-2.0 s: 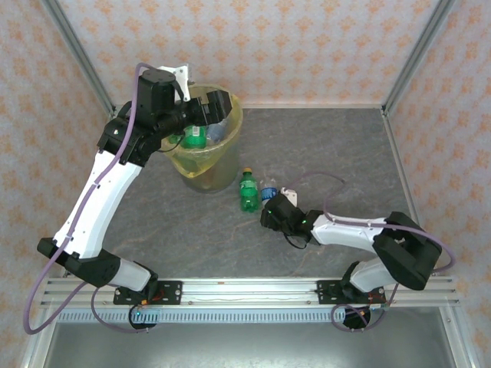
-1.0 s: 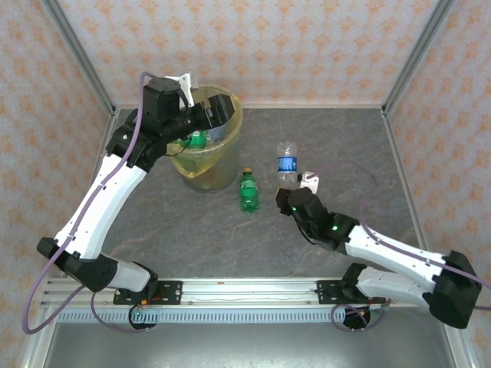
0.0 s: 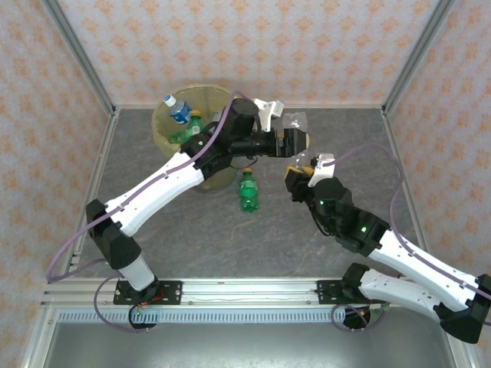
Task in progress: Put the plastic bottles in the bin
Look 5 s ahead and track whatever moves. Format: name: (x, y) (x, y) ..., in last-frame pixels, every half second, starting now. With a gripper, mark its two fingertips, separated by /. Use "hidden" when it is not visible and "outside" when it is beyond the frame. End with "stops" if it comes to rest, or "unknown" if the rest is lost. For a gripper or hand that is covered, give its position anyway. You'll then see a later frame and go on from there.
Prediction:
clear bottle with blue label and blue cap: (296, 143) (296, 143) (290, 131) (236, 97) (206, 92) hidden hidden (206, 112) stops
robot's left gripper: (287, 140)/(307, 140) (294, 137)/(308, 138) (290, 127)/(301, 128) (228, 89)/(240, 87) (195, 84)/(209, 84) (197, 81)/(211, 82) (189, 79)/(219, 79) (184, 62)/(216, 60) (180, 98)/(209, 93) (170, 120)/(198, 115) (167, 123)/(195, 117)
robot's right gripper: (291, 168)/(298, 168) (290, 168)/(297, 168) (279, 169)/(307, 168) (282, 162)/(311, 162) (280, 160)/(309, 159) (275, 156)/(305, 155) (276, 156)/(305, 155) (270, 157)/(300, 157) (251, 179)/(275, 181) (243, 193)/(264, 196) (243, 197)/(260, 200)

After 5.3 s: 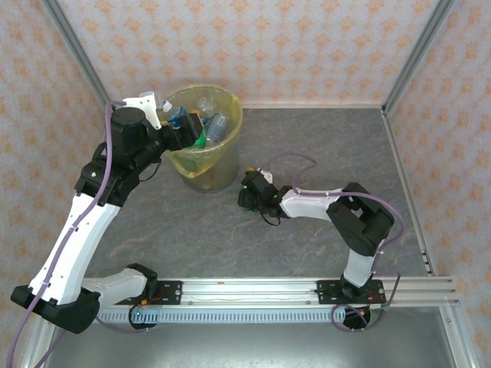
green bottle with yellow cap: (250, 189) (259, 160) (275, 140) (276, 142) (277, 141) (266, 133) (229, 118) (211, 114) (221, 127) stops
robot's left gripper: (167, 123)/(195, 117) (186, 119)/(208, 111) (238, 127)/(253, 122) (265, 123)/(279, 120) (279, 122)/(286, 121) (262, 107)/(269, 106) (207, 85)/(215, 83) (202, 87)/(212, 85) (199, 91)/(224, 88) (181, 93)/(211, 86) (115, 154)/(145, 138)
robot's right gripper: (244, 198)/(258, 200) (250, 173)/(265, 175) (263, 156)/(278, 157) (264, 159)/(279, 159) (267, 160)/(281, 160) (269, 160)/(294, 161) (272, 159)/(297, 160) (271, 161)/(296, 162) (272, 160)/(298, 163) (278, 157)/(305, 162) (306, 152)/(335, 162)

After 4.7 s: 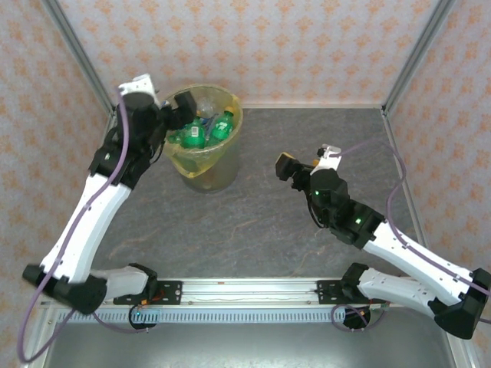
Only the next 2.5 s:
robot's left gripper: (154, 105)/(186, 95) (113, 183)/(142, 167) (124, 194)/(152, 183) (128, 179)/(154, 167) (132, 177)/(159, 168) (132, 175)/(159, 165)
robot's right gripper: (285, 155)/(313, 161) (322, 158)/(352, 170) (341, 176)/(370, 188) (348, 174)/(374, 186) (335, 172)/(361, 179) (336, 166)/(362, 174)

